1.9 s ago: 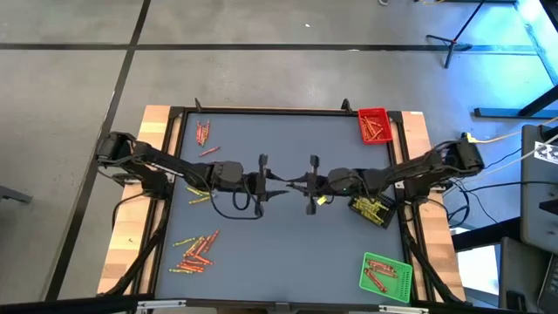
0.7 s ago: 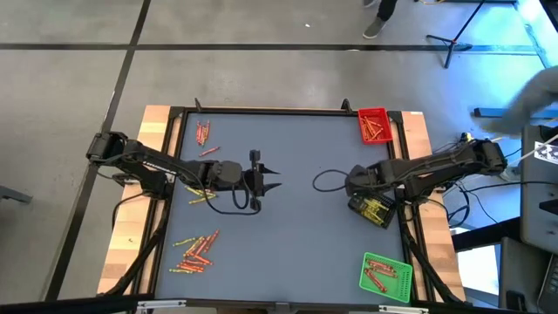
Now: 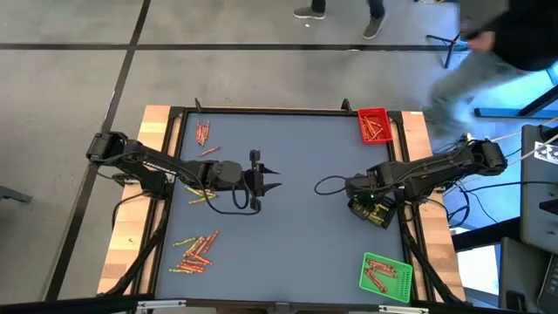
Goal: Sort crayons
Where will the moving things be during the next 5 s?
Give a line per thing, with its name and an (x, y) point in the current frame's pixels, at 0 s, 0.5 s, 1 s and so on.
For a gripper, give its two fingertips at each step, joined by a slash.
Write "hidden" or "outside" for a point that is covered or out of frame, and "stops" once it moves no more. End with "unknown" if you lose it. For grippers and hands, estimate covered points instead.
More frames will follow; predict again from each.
red crayon: (209, 151) (209, 151) hidden (209, 151) (209, 151) (210, 152) hidden hidden (270, 157) (274, 165) (280, 178)
robot's left gripper: (282, 174)/(282, 183) (279, 175)/(280, 184) (246, 156)/(249, 164) (221, 143)/(225, 149) (213, 147)/(216, 153) (212, 150)/(214, 154) (213, 152)/(213, 152) (228, 134)/(228, 135) (261, 143)/(261, 144) (283, 173)/(283, 173) (289, 184)/(289, 185)
robot's right gripper: (365, 208)/(370, 202) (335, 183)/(341, 174) (310, 175)/(314, 165) (309, 175)/(313, 165) (309, 175)/(313, 165) (309, 175)/(313, 165) (309, 175)/(313, 165) (309, 176)/(314, 166) (306, 177)/(312, 163) (291, 184)/(294, 169) (283, 194)/(284, 178)

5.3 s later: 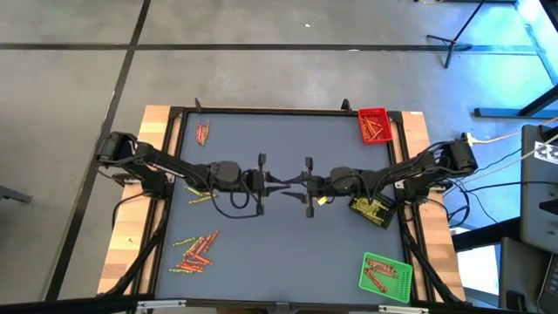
red crayon: (284, 186) (286, 186) (307, 197) hidden hidden (370, 274) stops
robot's left gripper: (290, 185)/(290, 185) (290, 187)/(290, 189) (285, 185)/(284, 192) (285, 186)/(284, 193) (286, 181)/(285, 188) (286, 176)/(286, 183) (286, 179)/(285, 187) (278, 178)/(278, 189) (242, 143)/(247, 152) (216, 144)/(223, 150) (211, 161)/(218, 167)
robot's right gripper: (282, 193)/(281, 185) (282, 190)/(282, 189) (303, 201)/(303, 199) (340, 242)/(340, 241) (375, 273)/(376, 271) (380, 278)/(385, 274) (346, 242)/(349, 233) (323, 192)/(328, 183) (309, 169)/(314, 160) (301, 171)/(306, 163) (300, 174)/(304, 165)

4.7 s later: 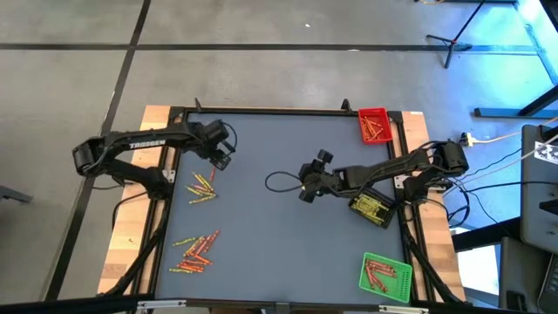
red-orange crayon: (213, 171) (212, 171) (212, 170) hidden hidden (274, 182) (279, 185) (284, 186) (295, 175) hidden hidden
robot's left gripper: (213, 152)/(220, 158) (210, 166)/(216, 172) (216, 169)/(217, 170) (237, 161)/(238, 162) (270, 169)/(270, 170) (278, 180)/(278, 181) (282, 184)/(282, 185) (286, 186)/(285, 187) (285, 180)/(284, 186) (279, 171)/(279, 179) (279, 171)/(279, 179)
robot's right gripper: (300, 174)/(304, 165) (300, 174)/(304, 166) (301, 173)/(305, 165) (299, 178)/(303, 169) (305, 182)/(308, 172) (292, 190)/(293, 179) (283, 192)/(283, 181) (277, 187)/(277, 185) (283, 180)/(284, 179) (331, 136)/(332, 135) (363, 122)/(365, 121)

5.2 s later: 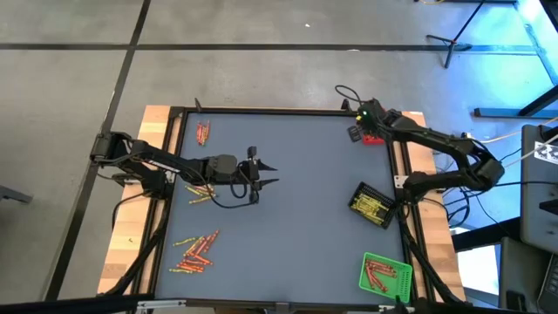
robot's left gripper: (279, 171)/(279, 179) (279, 171)/(279, 179) (279, 171)/(279, 179) (279, 171)/(279, 180) (266, 159)/(270, 169) (229, 126)/(235, 133) (212, 122)/(219, 126) (209, 122)/(216, 125) (207, 122)/(214, 124) (210, 123)/(217, 126) (214, 125)/(216, 126)
robot's right gripper: (366, 123)/(367, 123) (368, 128)/(370, 127) (362, 126)/(372, 122) (324, 137)/(333, 129) (311, 161)/(316, 151) stops

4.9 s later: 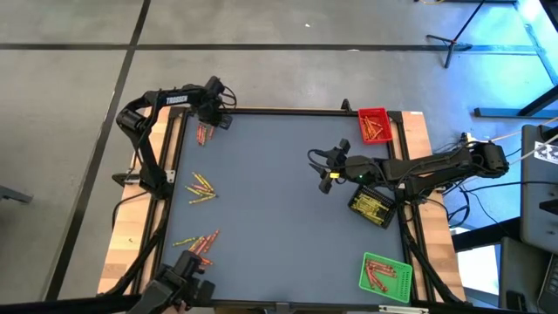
orange crayon: (212, 130) (214, 128) hidden (274, 166) (276, 171) (277, 177) hidden hidden hidden hidden hidden
robot's left gripper: (213, 125)/(216, 126) (220, 123)/(220, 123) (259, 123)/(259, 123) (277, 165)/(277, 166) (282, 178)/(282, 178) (282, 179)/(282, 179) (281, 170)/(281, 178) (278, 164)/(279, 172) (278, 164)/(279, 172) (278, 164)/(279, 173) (273, 156)/(276, 163)
robot's right gripper: (310, 164)/(315, 153) (310, 163)/(315, 153) (308, 164)/(313, 153) (295, 174)/(298, 162) (281, 186)/(282, 173) (272, 184)/(272, 181) (292, 166)/(293, 165) (345, 126)/(346, 125) (366, 119)/(368, 119) (369, 126)/(372, 124) (343, 120)/(352, 114)

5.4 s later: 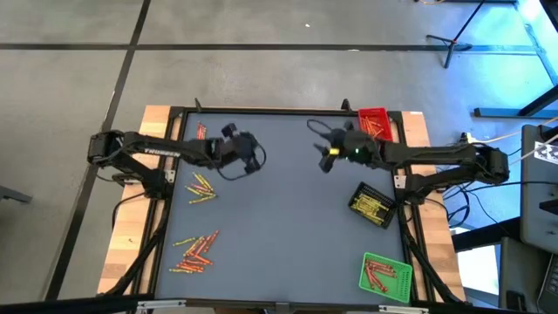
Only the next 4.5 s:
orange crayon: (204, 136) (204, 136) (204, 136) (204, 136) (204, 136) (206, 137) (211, 139) (216, 141) stops
red crayon: (201, 134) (201, 134) (201, 134) (201, 134) (201, 134) (203, 135) (208, 137) (213, 139) stops
robot's left gripper: (253, 139)/(257, 145) (219, 120)/(224, 124) (201, 121)/(206, 124) (194, 126)/(199, 129) (193, 127)/(198, 130) (194, 128)/(200, 131) (195, 129)/(200, 133) (201, 133)/(205, 135) (203, 133)/(203, 133) (210, 120)/(210, 121)
robot's right gripper: (314, 144)/(320, 135) (304, 158)/(309, 149) stops

